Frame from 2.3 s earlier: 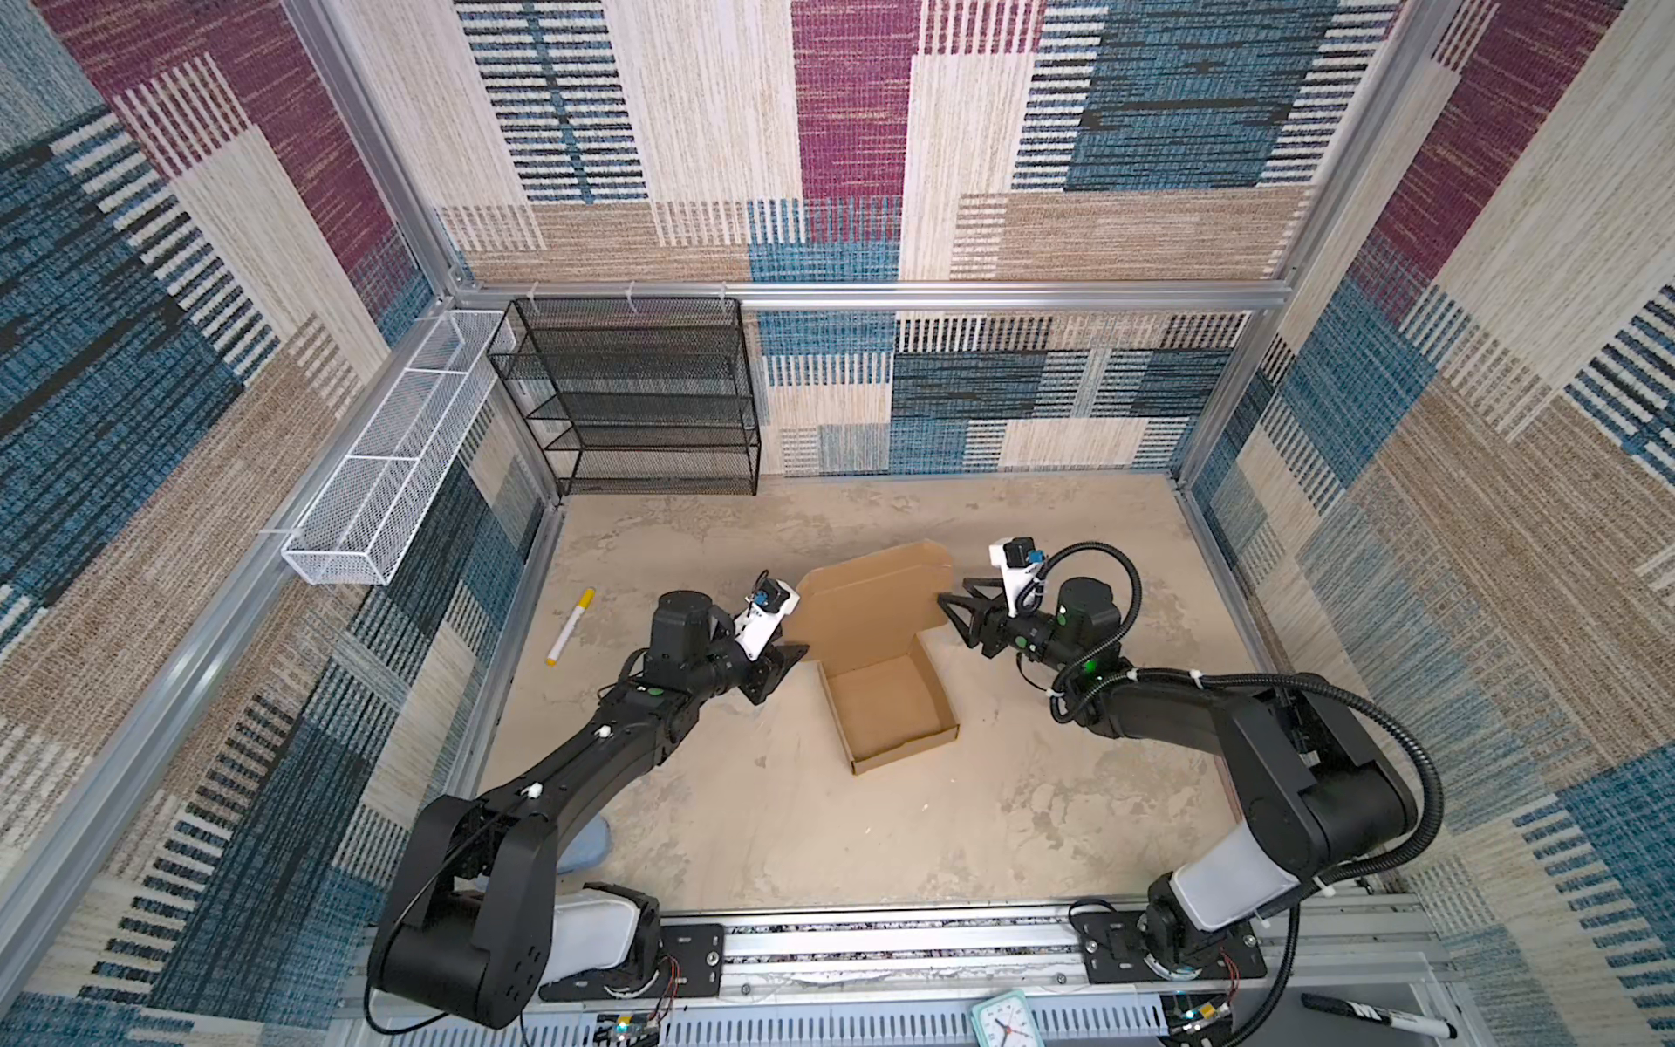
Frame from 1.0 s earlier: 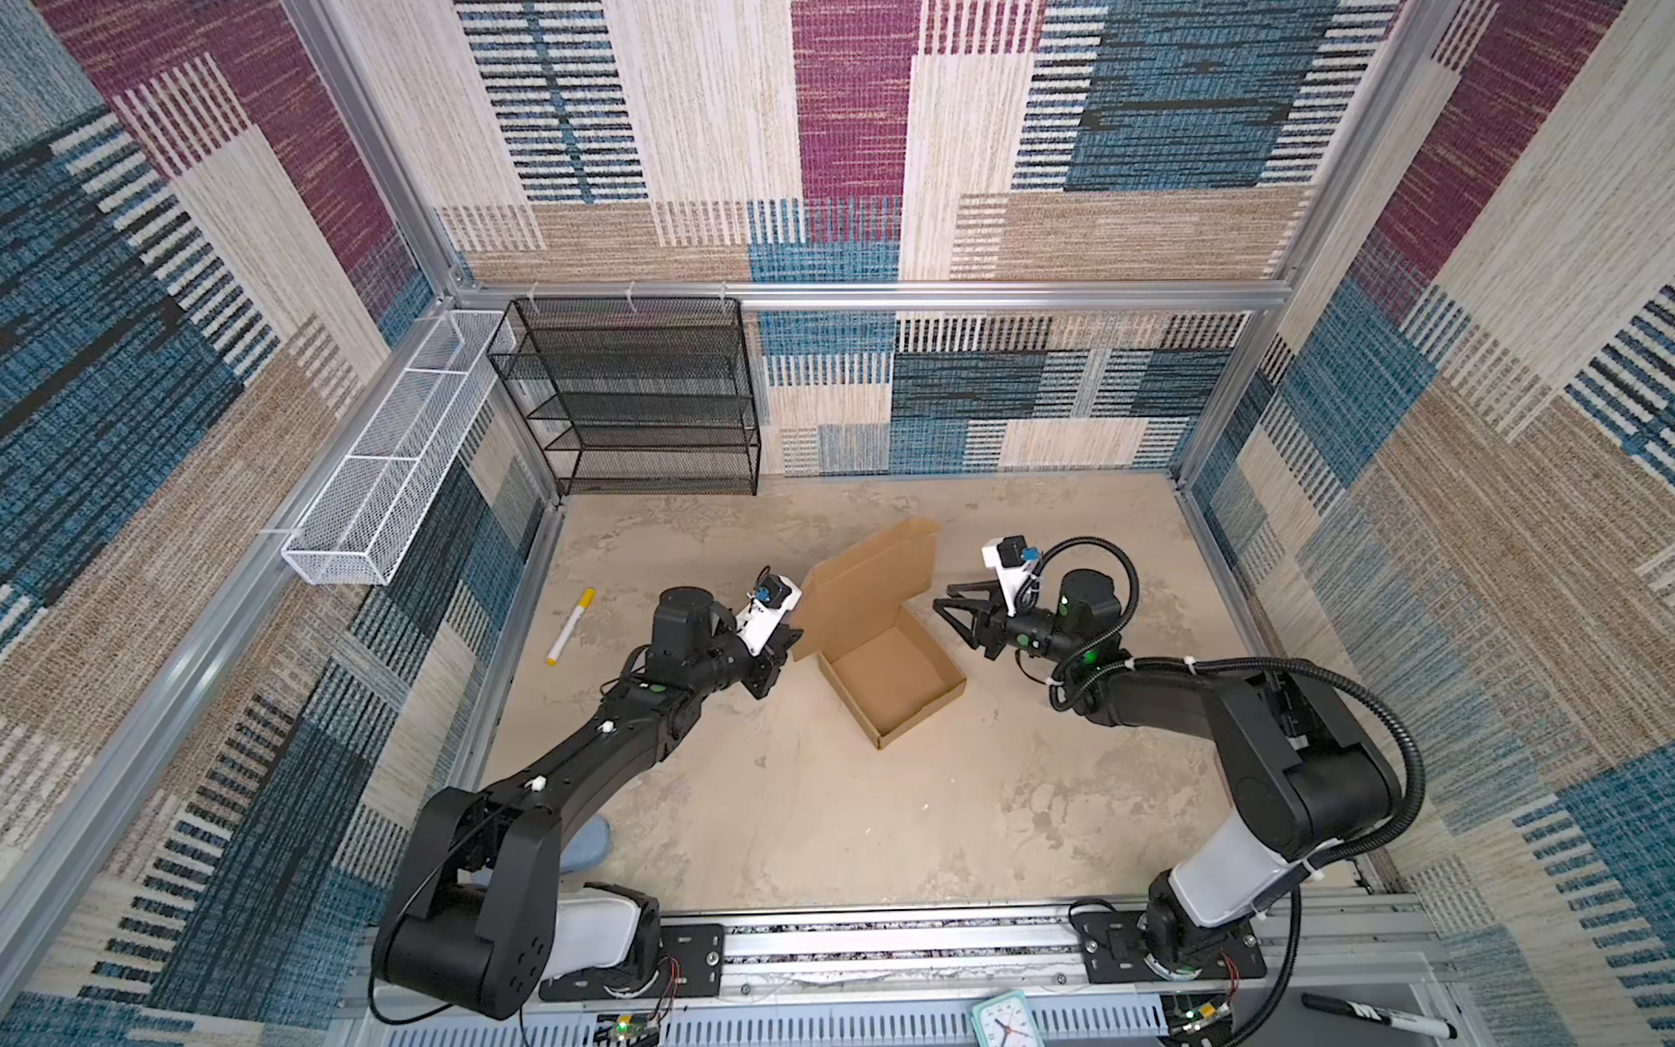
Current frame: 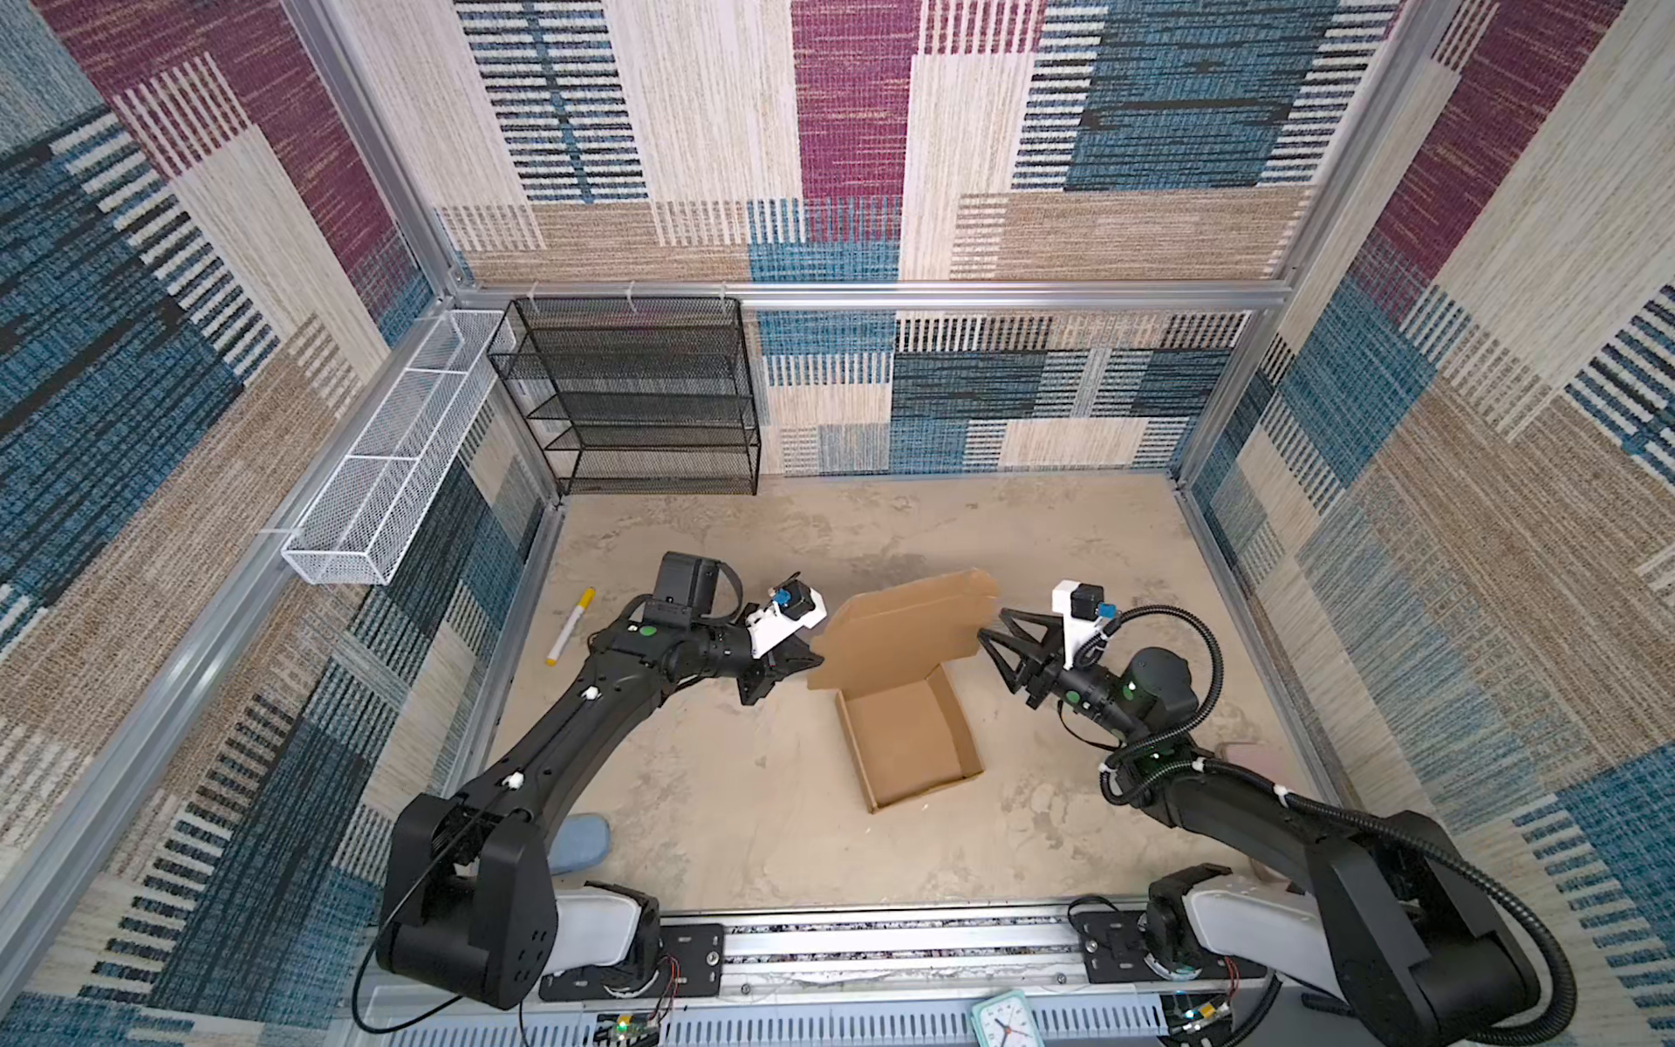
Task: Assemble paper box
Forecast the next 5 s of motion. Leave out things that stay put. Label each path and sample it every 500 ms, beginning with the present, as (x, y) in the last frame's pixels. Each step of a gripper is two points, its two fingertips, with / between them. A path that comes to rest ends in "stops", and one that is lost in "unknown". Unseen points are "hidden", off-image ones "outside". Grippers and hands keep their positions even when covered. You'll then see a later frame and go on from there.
brown cardboard box: (906, 681) (900, 692) (898, 696) (900, 696) (900, 696) (893, 694) (888, 693) (885, 691) (887, 691) (879, 683) (871, 683)
robot's right gripper: (981, 632)/(1001, 614) (976, 631)/(996, 614) (963, 639)/(980, 622) (961, 638)/(971, 627) (951, 648)/(955, 643) (948, 652)/(953, 647) (957, 667)/(966, 660) (955, 683)/(961, 678) (958, 677)/(959, 677) (948, 665)/(949, 664) (934, 657)/(935, 657)

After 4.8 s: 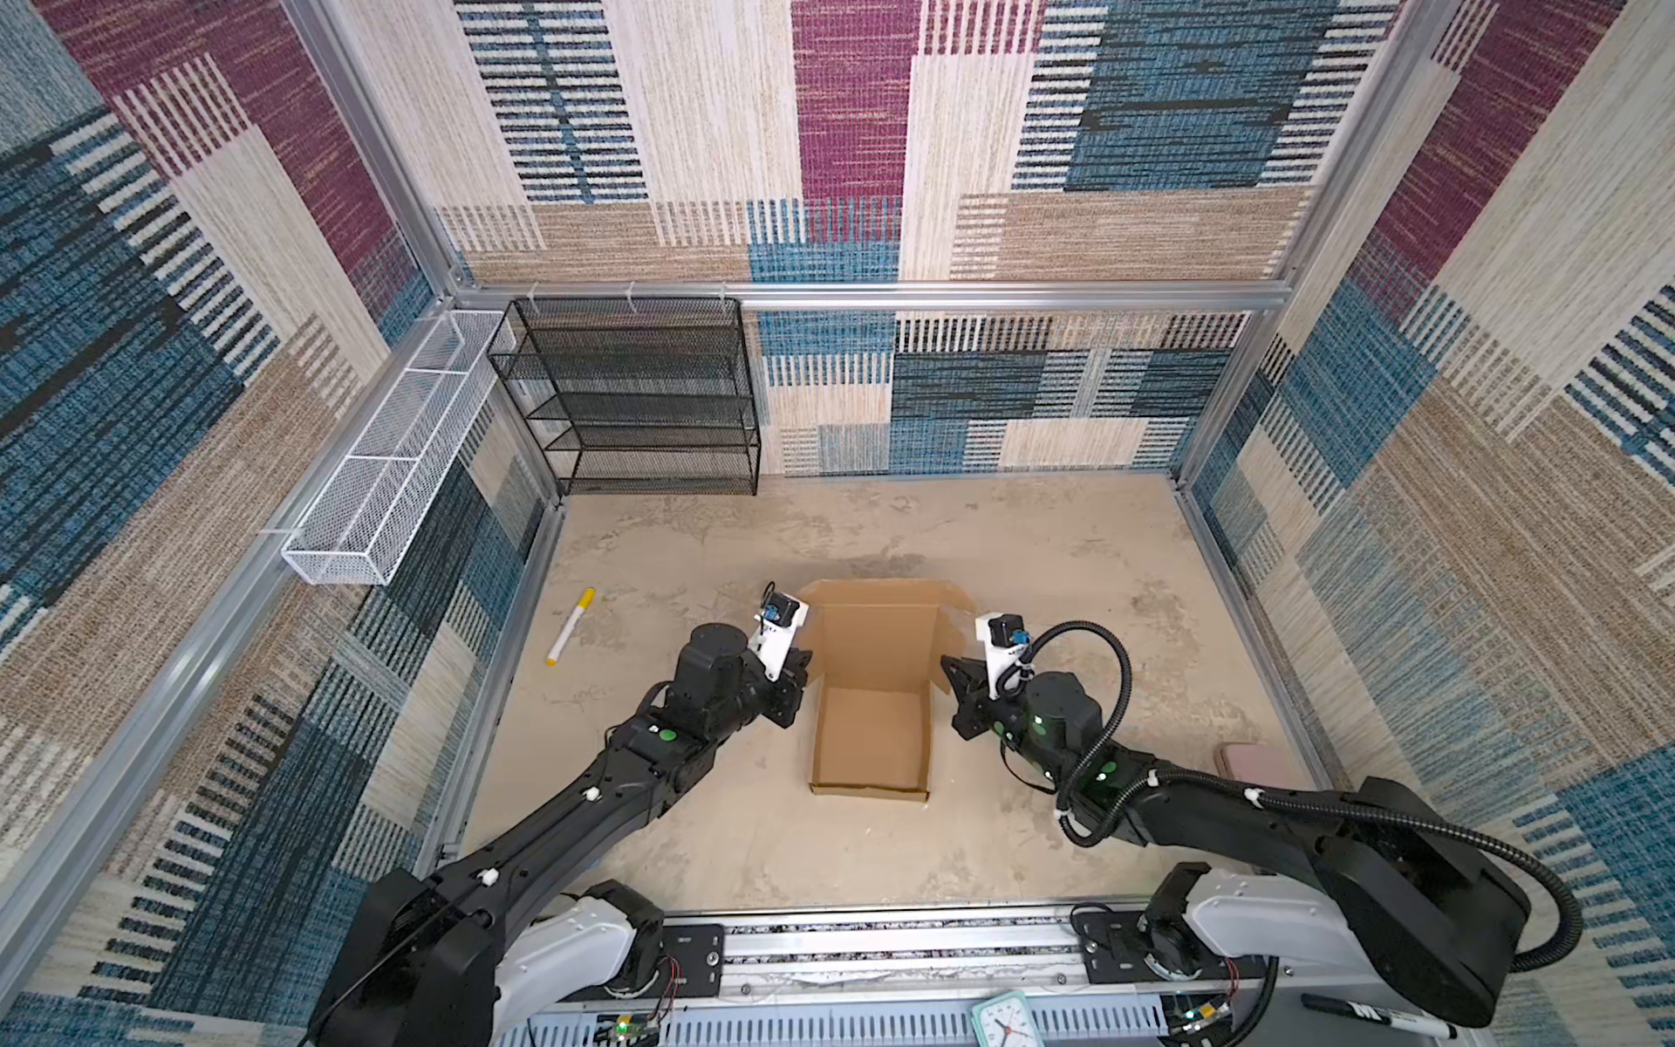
brown cardboard box: (877, 683) (864, 683) (864, 697) (866, 718) (862, 741) (857, 759) (849, 772) (850, 777) (857, 759) (867, 726) (875, 717)
robot's left gripper: (807, 653)/(809, 654) (802, 664)/(804, 664) (806, 682)/(809, 683) (813, 701)/(815, 702) (810, 720)/(813, 721) (801, 739)/(803, 740) (798, 741)/(800, 742) (795, 749)/(798, 750) (802, 737)/(804, 738) (818, 680)/(820, 681) (827, 687)/(828, 688)
robot's right gripper: (944, 659)/(945, 658) (921, 656)/(922, 655) (916, 662)/(917, 661) (916, 685)/(917, 684) (912, 706)/(913, 705) (904, 726)/(906, 726) (902, 739)/(904, 739) (908, 741)/(910, 740) (913, 724)/(915, 723) (922, 680)/(924, 680) (925, 685)/(927, 684)

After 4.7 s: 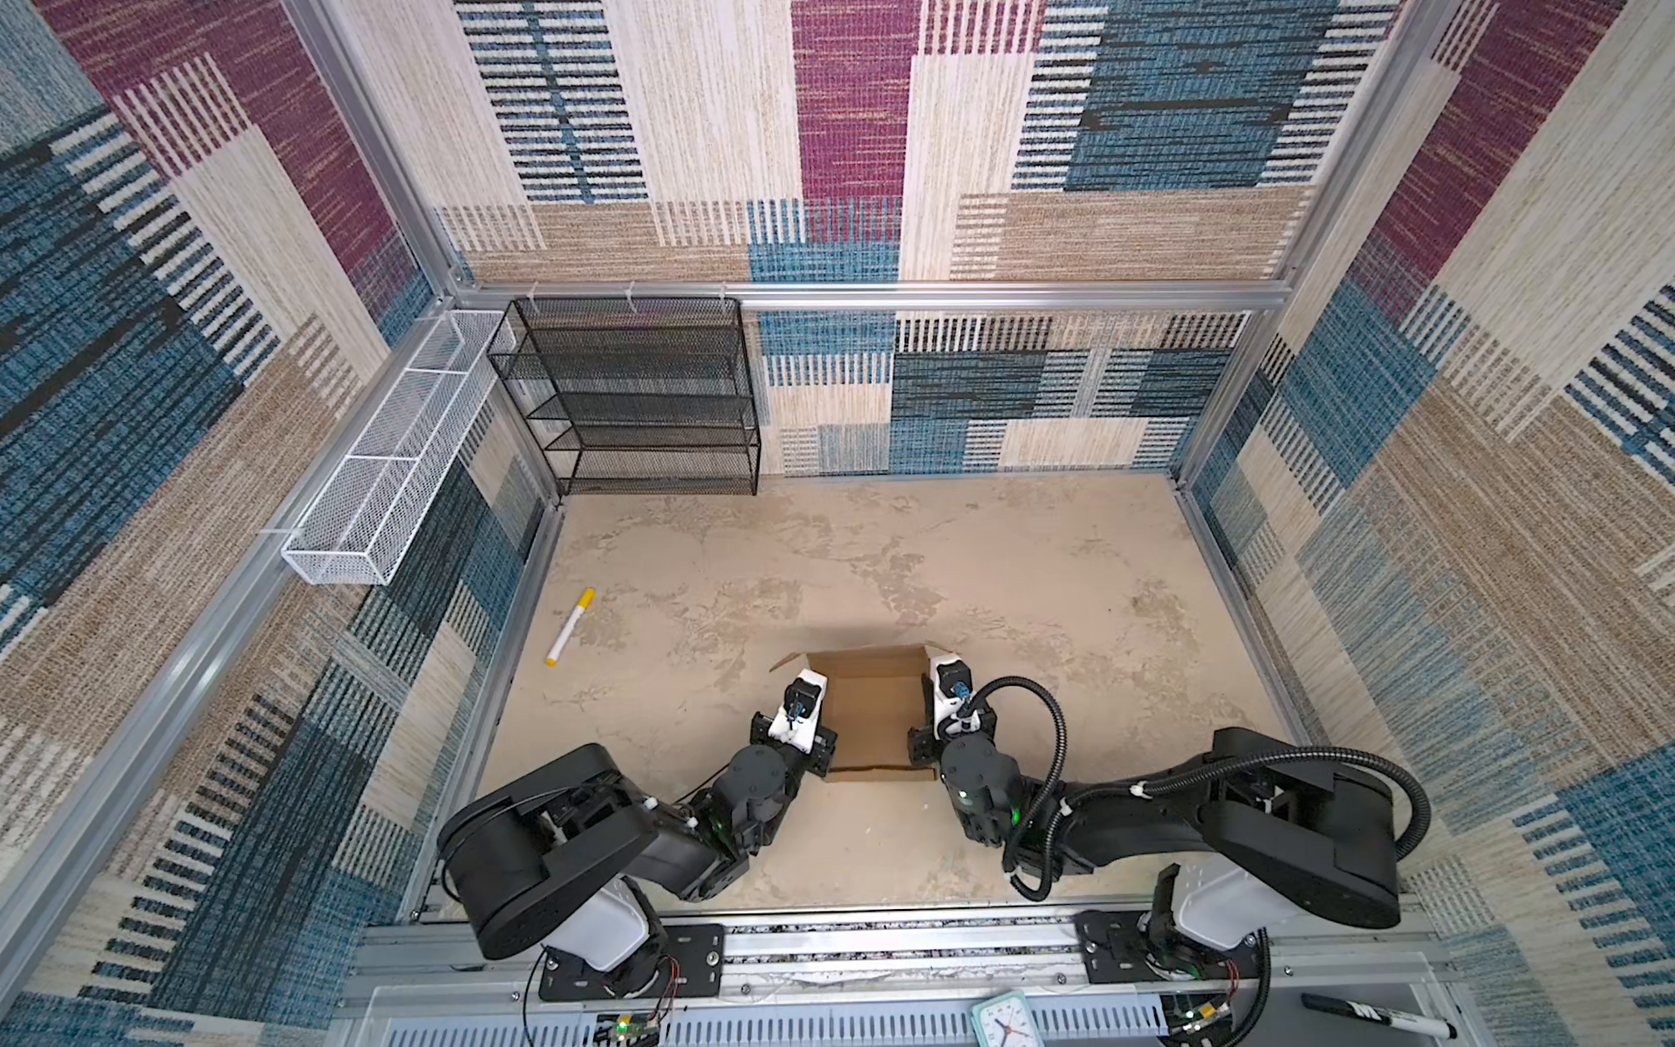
robot's left gripper: (823, 684)/(825, 685) (829, 688)/(830, 689) (821, 691)/(823, 691) (813, 696)/(818, 698) (802, 704)/(813, 709) (799, 704)/(820, 713) (796, 708)/(819, 717) (786, 696)/(821, 709) (751, 701)/(817, 726) (735, 674)/(807, 685) (756, 605)/(828, 606)
robot's right gripper: (923, 678)/(925, 677) (926, 688)/(927, 687) (917, 692)/(919, 692) (911, 699)/(913, 699) (902, 710)/(905, 709) (894, 727)/(910, 724) (898, 723)/(921, 719) (899, 722)/(929, 716) (928, 728)/(959, 722) (958, 687)/(990, 682) (884, 599)/(919, 591)

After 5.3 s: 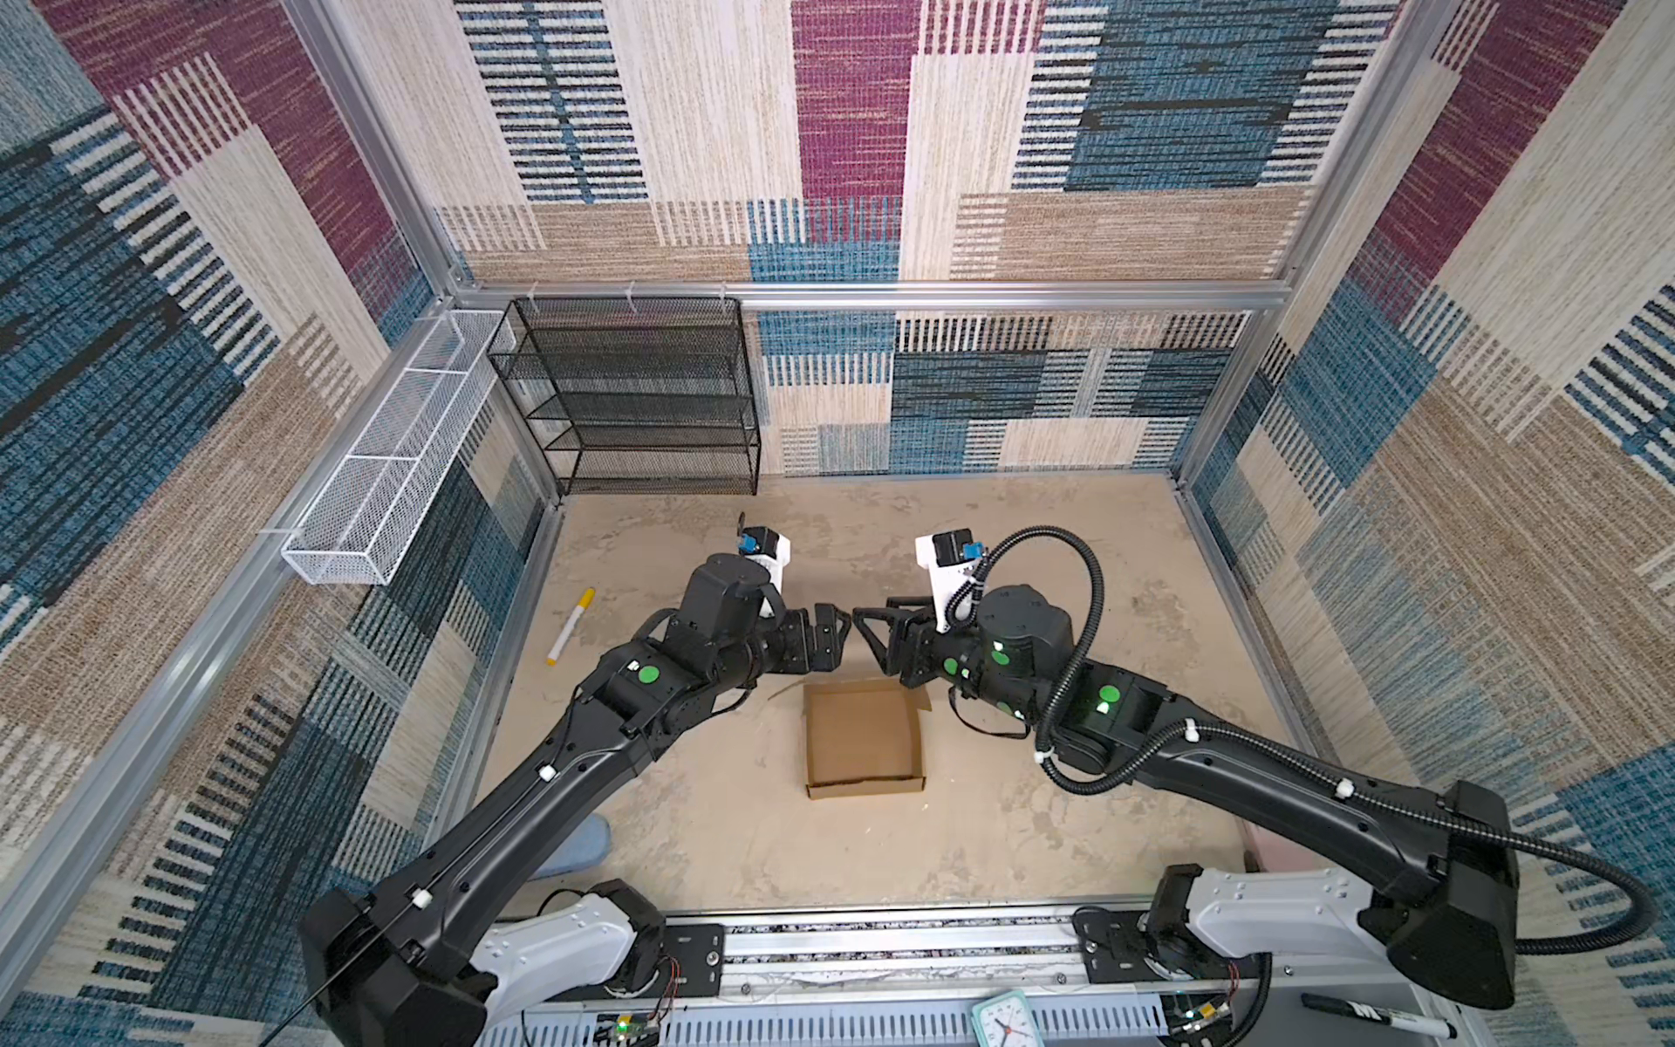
robot's left gripper: (780, 620)/(847, 620) (788, 668)/(850, 665) (782, 715)/(840, 709) (776, 752)/(832, 742) (773, 774)/(827, 763) (781, 749)/(835, 739) (770, 743)/(828, 734) (768, 753)/(824, 743) (775, 765)/(828, 748) (792, 764)/(836, 744) (813, 751)/(852, 732)
robot's right gripper: (856, 613)/(887, 603) (850, 657)/(878, 650) (865, 690)/(891, 685) (881, 728)/(905, 726) (891, 748)/(915, 749) (890, 740)/(917, 741) (890, 726)/(920, 723) (893, 722)/(924, 718) (908, 683)/(962, 678) (904, 696)/(949, 692) (889, 714)/(925, 710)

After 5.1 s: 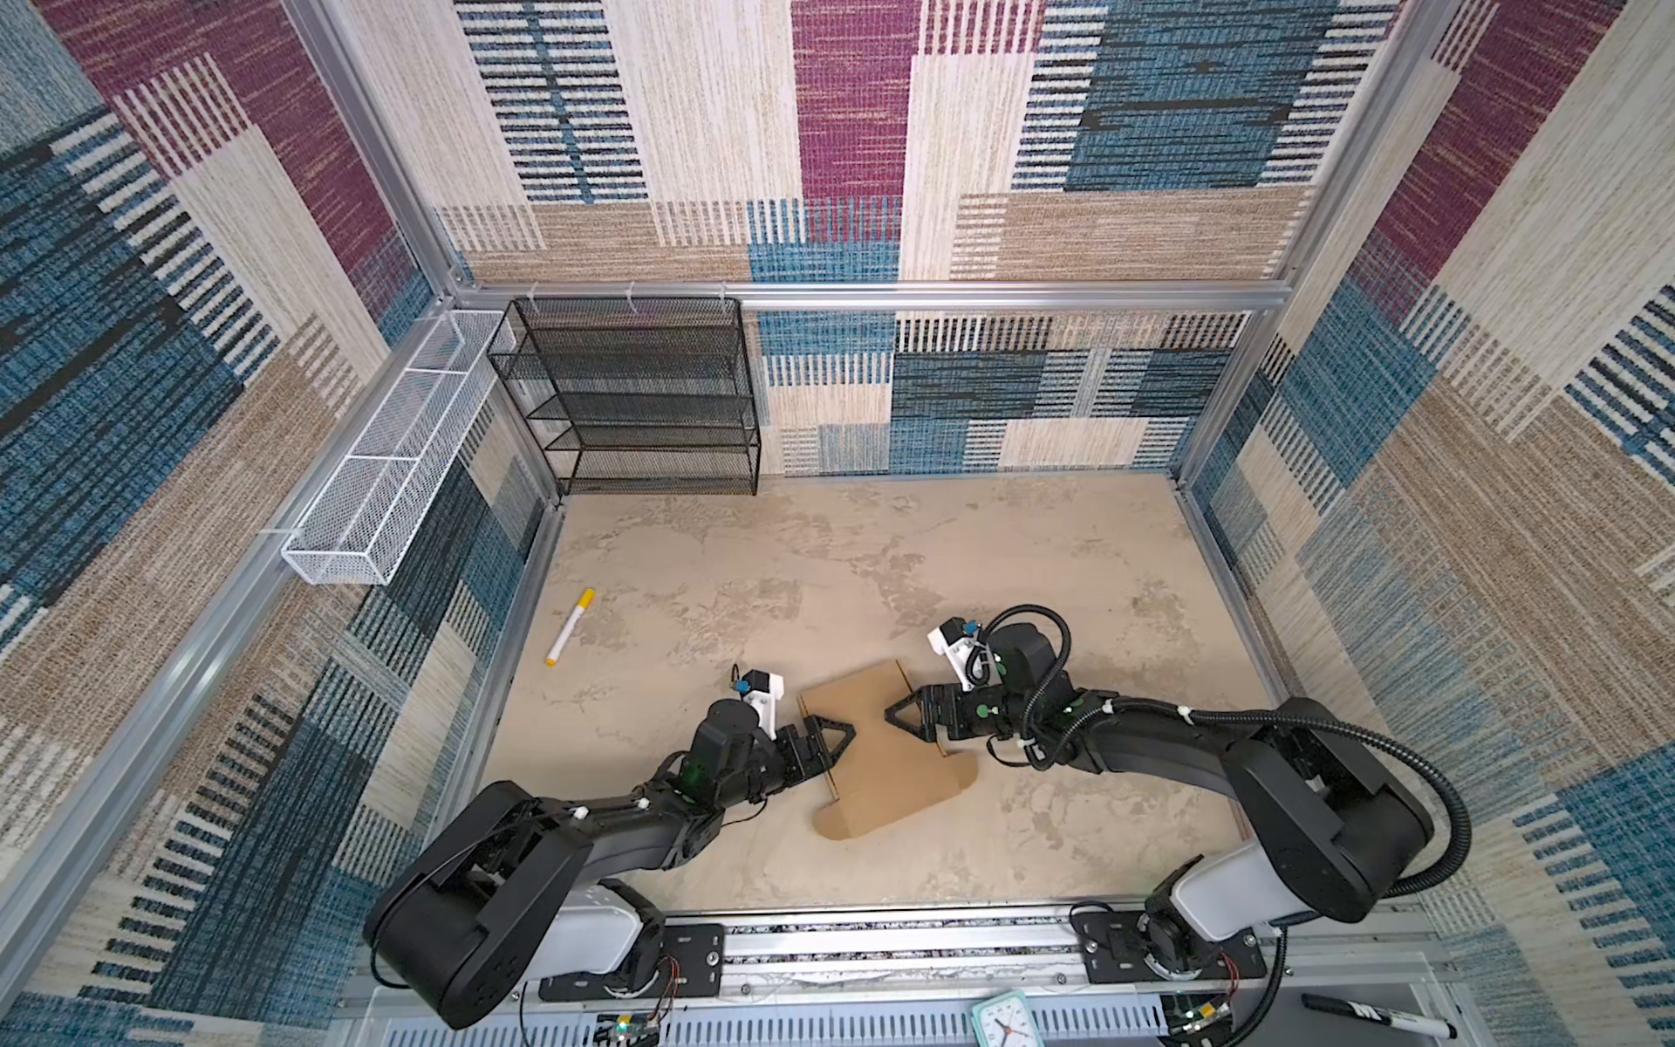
robot's left gripper: (815, 751)/(853, 732) (810, 750)/(848, 731) (804, 754)/(844, 736) (786, 761)/(833, 742) (783, 762)/(831, 742) (781, 763)/(831, 744) (776, 769)/(827, 750) (770, 762)/(821, 744) (767, 748)/(817, 731) (787, 740)/(830, 725) (810, 742)/(848, 726)
robot's right gripper: (887, 715)/(922, 711) (885, 706)/(908, 698) (878, 709)/(897, 695) (892, 710)/(930, 707) (901, 718)/(929, 716) (919, 718)/(931, 716) (926, 724)/(933, 723) stops

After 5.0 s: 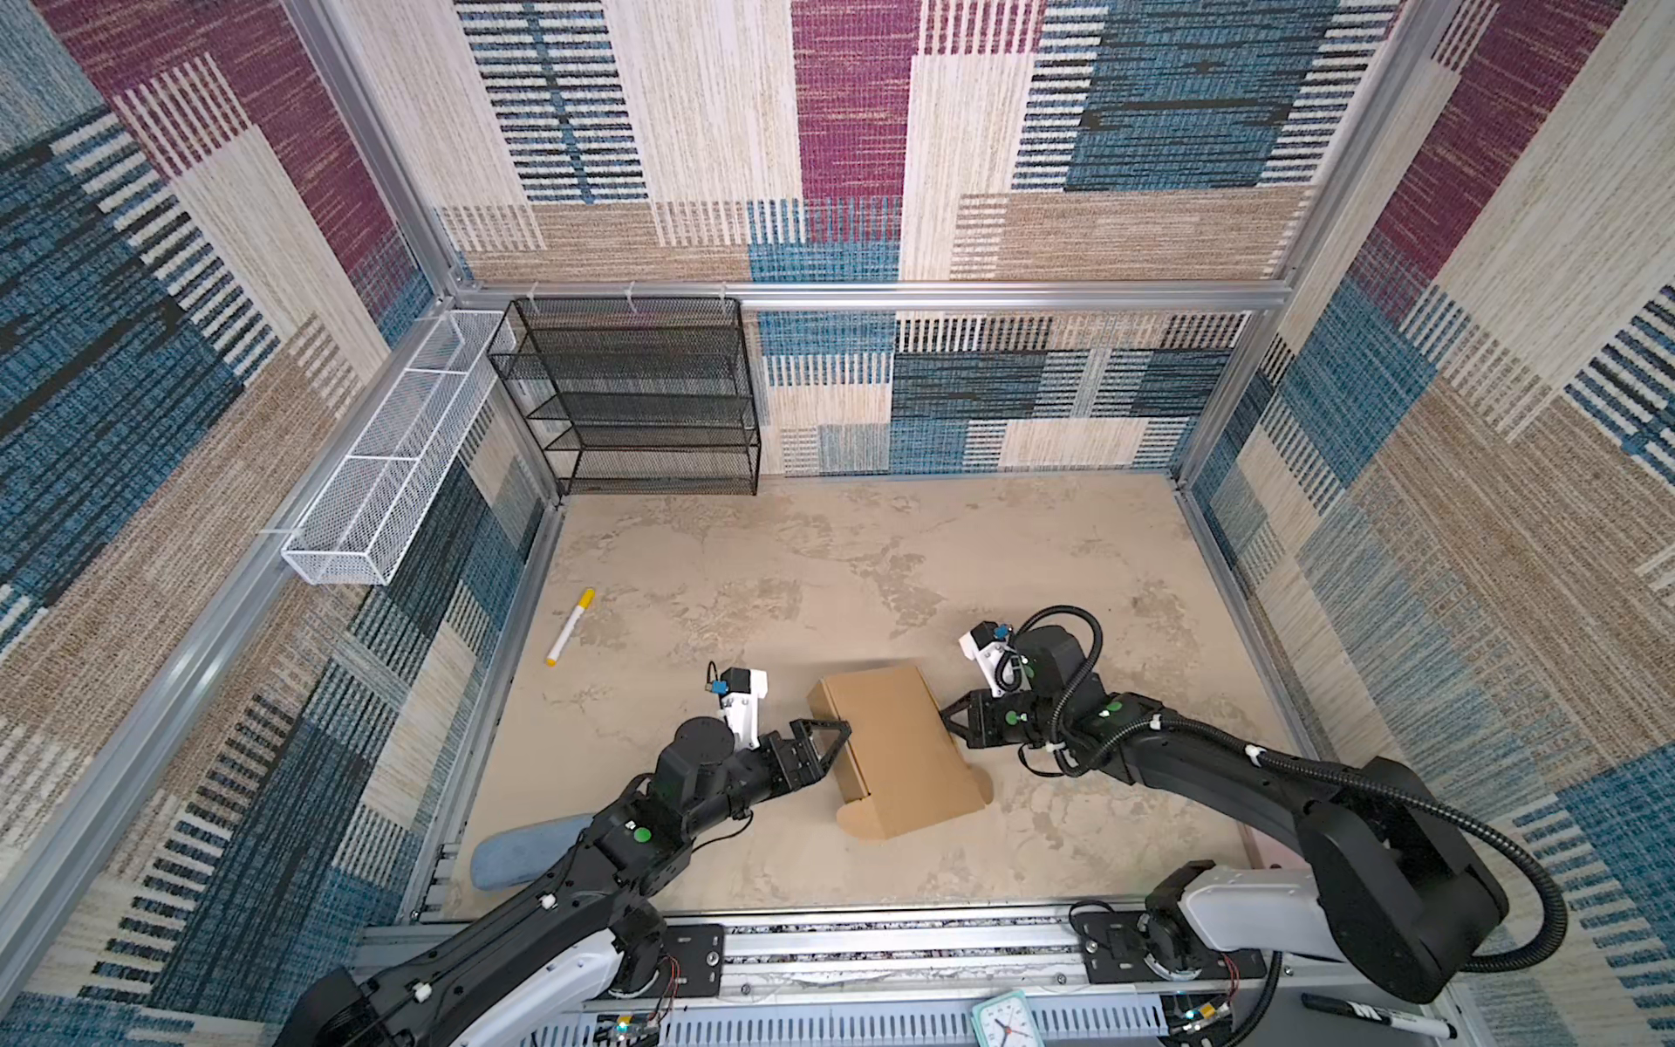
brown cardboard box: (898, 754) (896, 756) (895, 757) (895, 759) (895, 759) (886, 759) (873, 741) (871, 724) (896, 700) (910, 687) (920, 678)
robot's left gripper: (808, 743)/(848, 727) (819, 745)/(858, 731) (822, 744)/(858, 732) (827, 742)/(856, 732) (831, 739)/(853, 731) (822, 743)/(842, 730) (807, 747)/(819, 722) (812, 745)/(816, 713) (849, 728)/(848, 694) (868, 712)/(862, 680) (887, 706)/(878, 677)
robot's right gripper: (938, 719)/(939, 719) (936, 720)/(937, 720) (935, 721)/(936, 721) (933, 721)/(935, 721) (934, 723)/(940, 722) (939, 689)/(973, 684) (959, 680)/(991, 689) (972, 661)/(991, 704) (981, 667)/(1002, 720) (959, 675)/(988, 728) (943, 678)/(974, 730)

